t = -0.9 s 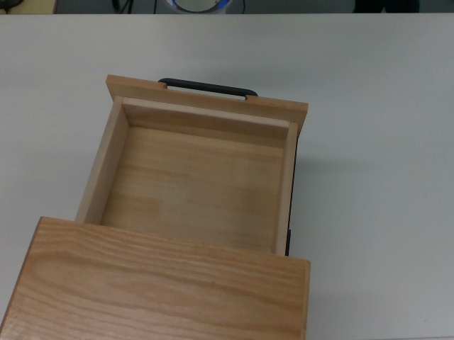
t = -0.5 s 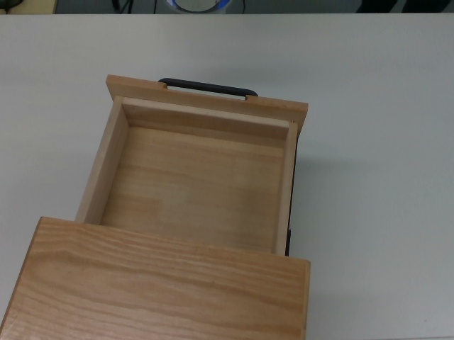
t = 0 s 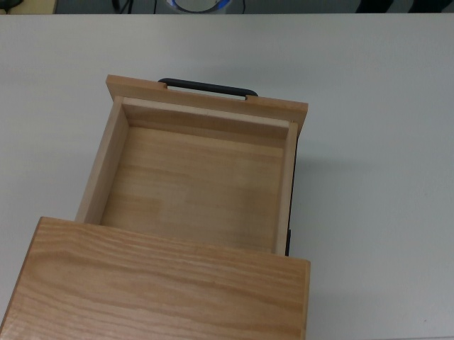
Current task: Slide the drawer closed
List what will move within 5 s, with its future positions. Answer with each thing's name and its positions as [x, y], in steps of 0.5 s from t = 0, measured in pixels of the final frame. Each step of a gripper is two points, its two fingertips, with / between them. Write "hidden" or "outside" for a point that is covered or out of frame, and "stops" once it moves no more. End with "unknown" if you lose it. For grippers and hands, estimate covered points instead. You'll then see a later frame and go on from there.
wooden drawer with black handle: [196, 178] [196, 178] [196, 178] [196, 180] [190, 205] [175, 281] [166, 321] [165, 326] stops
gripper: outside outside [202, 43]/[203, 43] [209, 88]/[210, 88] [208, 119]/[209, 119] [203, 194]/[203, 194] [190, 239]/[191, 239] [183, 230]/[183, 230] [174, 119]/[175, 119] [184, 9]/[184, 9] outside

